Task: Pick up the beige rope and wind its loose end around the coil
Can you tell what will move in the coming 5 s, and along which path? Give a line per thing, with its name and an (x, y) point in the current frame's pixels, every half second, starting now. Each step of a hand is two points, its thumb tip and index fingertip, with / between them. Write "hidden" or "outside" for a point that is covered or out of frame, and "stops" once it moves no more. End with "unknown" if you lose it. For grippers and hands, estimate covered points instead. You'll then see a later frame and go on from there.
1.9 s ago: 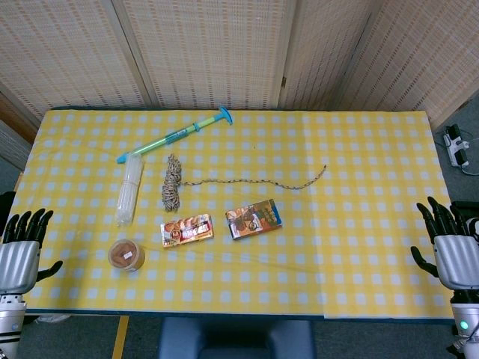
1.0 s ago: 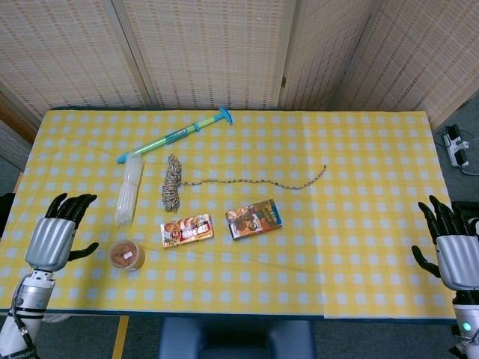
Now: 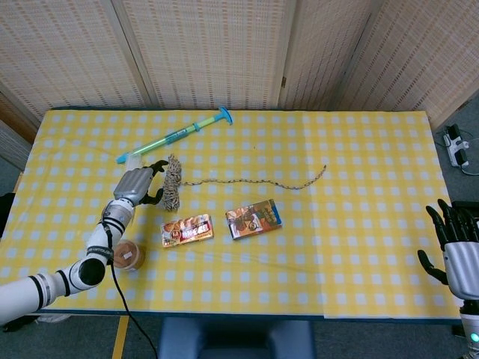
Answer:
beige coiled rope: (178, 183) (178, 183) (179, 183) (194, 185) (207, 186) (203, 185) (203, 186) (204, 187) (206, 189) (210, 188) (216, 195)
left robot hand: (162, 190)/(167, 162) (161, 180)/(169, 162) (166, 177)/(175, 162) (187, 182)/(198, 167) (201, 190)/(215, 169) (187, 202)/(195, 172) (187, 201)/(190, 176) (187, 200)/(189, 180) (190, 199)/(191, 183) (194, 196)/(195, 183) (200, 201)/(203, 188)
right robot hand: (419, 251)/(427, 206) (419, 250)/(425, 206) (419, 250)/(426, 206) (419, 251)/(427, 206) (419, 251)/(427, 207) (419, 252)/(427, 208) (420, 253)/(427, 209) (419, 253)/(427, 209) (419, 253)/(427, 209) (414, 251)/(420, 207) (391, 235)/(388, 199)

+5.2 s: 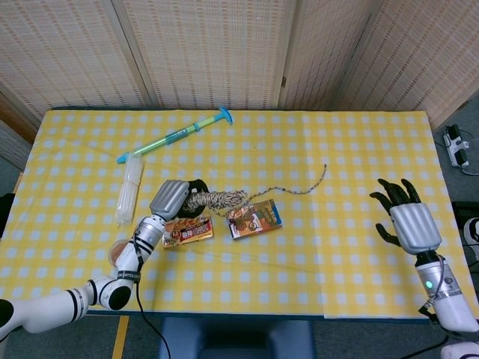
beige coiled rope: (219, 200) (219, 202) (216, 203) (215, 203) (213, 204) (212, 204) (213, 203) (219, 205) (228, 211) (228, 205) (215, 188)
left robot hand: (204, 206)/(207, 192) (204, 208)/(206, 195) (202, 210)/(204, 196) (201, 211)/(204, 197) (199, 211)/(202, 198) (198, 212)/(201, 198) (199, 211)/(201, 197) (206, 212)/(208, 198) (217, 218)/(220, 203) (220, 213)/(221, 198) (208, 198)/(207, 185)
right robot hand: (377, 224)/(370, 195) (336, 201)/(328, 181) (316, 198)/(310, 184) (307, 196)/(304, 186) (306, 194)/(304, 188) (304, 192)/(303, 188) (297, 191)/(295, 187) (273, 187)/(271, 183) (242, 185)/(241, 181) (233, 197)/(231, 193) (239, 212)/(238, 208)

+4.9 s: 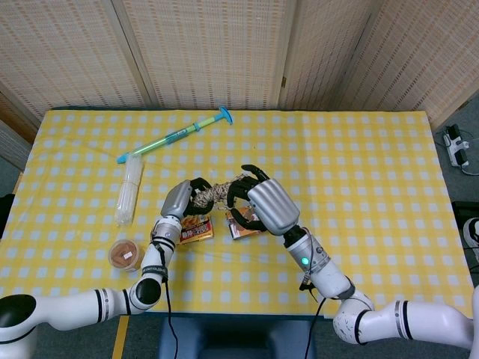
beige coiled rope: (220, 192) (197, 172) (199, 171) (217, 193) (225, 213) (225, 216) (217, 200) (204, 177) (212, 180) (223, 197) (224, 206)
left robot hand: (213, 202)/(211, 188) (192, 183)/(189, 171) (193, 184)/(190, 169) (208, 205)/(209, 187) (215, 221)/(220, 205) (214, 222)/(219, 207) (208, 207)/(208, 194) (197, 187)/(195, 173) (204, 192)/(203, 176) (213, 208)/(215, 189) (213, 215)/(218, 197)
right robot hand: (232, 210)/(231, 206) (267, 221)/(266, 216) (275, 213)/(274, 209) (261, 198)/(259, 190) (248, 190)/(247, 183) (238, 196)/(237, 192) (233, 209)/(232, 203) (240, 213)/(239, 208) (241, 209)/(240, 204) (242, 204)/(241, 196) (245, 205)/(240, 194)

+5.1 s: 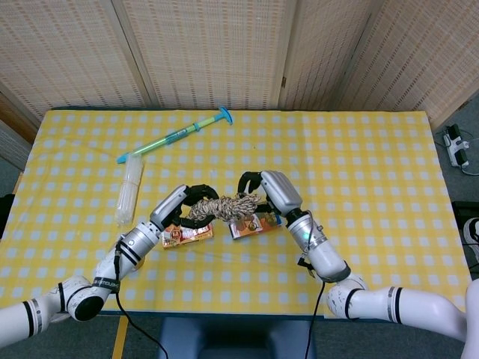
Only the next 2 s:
beige coiled rope: (225, 207) (225, 209) (218, 203) (204, 194) (194, 188)
left robot hand: (213, 216)/(218, 198) (214, 218)/(218, 199) (207, 212)/(210, 193) (194, 204)/(196, 185) (185, 198)/(186, 179)
right robot hand: (245, 205)/(240, 194) (250, 205)/(242, 190) (271, 199)/(266, 174) (328, 210)/(321, 176) (372, 231)/(367, 196)

